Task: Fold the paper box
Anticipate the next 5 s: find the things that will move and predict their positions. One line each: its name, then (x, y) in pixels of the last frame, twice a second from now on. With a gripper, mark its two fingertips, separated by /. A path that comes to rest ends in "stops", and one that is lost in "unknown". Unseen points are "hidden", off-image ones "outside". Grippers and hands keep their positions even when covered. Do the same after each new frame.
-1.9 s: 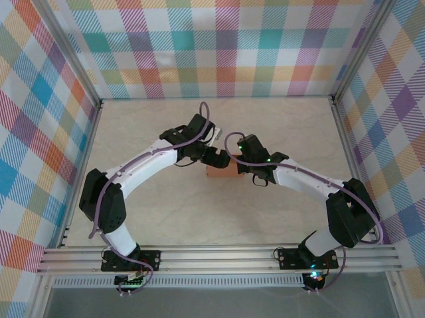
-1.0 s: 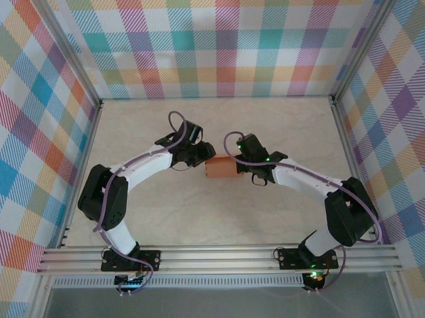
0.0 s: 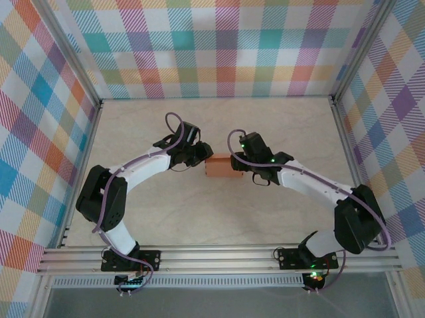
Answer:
robot's left gripper: (205, 158)/(210, 154) (205, 158)/(210, 154) (207, 157)/(212, 154) (207, 157)/(212, 154) (207, 158)/(211, 155) (207, 158)/(211, 155) (207, 158)/(211, 155) (203, 160)/(212, 155) (204, 162)/(212, 158) (200, 164)/(217, 158) (203, 166)/(211, 163)
robot's right gripper: (235, 159)/(248, 158) (236, 151)/(252, 156) (237, 156)/(246, 160) (241, 156)/(246, 159) (244, 158)/(246, 159) (239, 152)/(252, 156) (233, 154)/(246, 156) (235, 150)/(245, 154) (238, 161)/(252, 167) (238, 161)/(247, 165) (238, 161)/(246, 165)

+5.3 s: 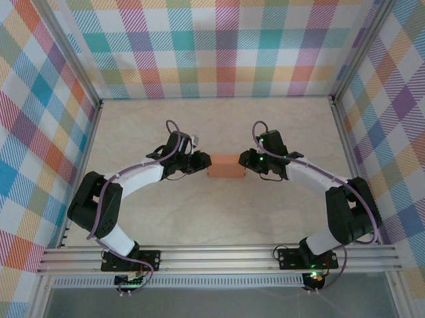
orange cardboard box: (226, 166) (227, 165) (229, 162) (229, 161) (229, 161) (229, 162) (231, 160) (232, 146) (224, 150) stops
robot's left gripper: (206, 164)/(210, 163) (207, 163)/(211, 162) (208, 161)/(213, 159) (209, 161)/(213, 159) (209, 161)/(214, 159) (209, 161)/(214, 159) (207, 162)/(212, 160) (184, 161)/(190, 160) (176, 163)/(187, 160) (159, 153)/(182, 150) (133, 161)/(157, 159)
robot's right gripper: (240, 162)/(245, 164) (239, 160)/(247, 164) (231, 152)/(247, 139) (233, 163)/(236, 147) (236, 163)/(238, 145) (236, 163)/(238, 154) (239, 164)/(240, 156) (240, 149)/(243, 140) (230, 157)/(238, 137) (243, 150)/(262, 134) (278, 159)/(302, 155)

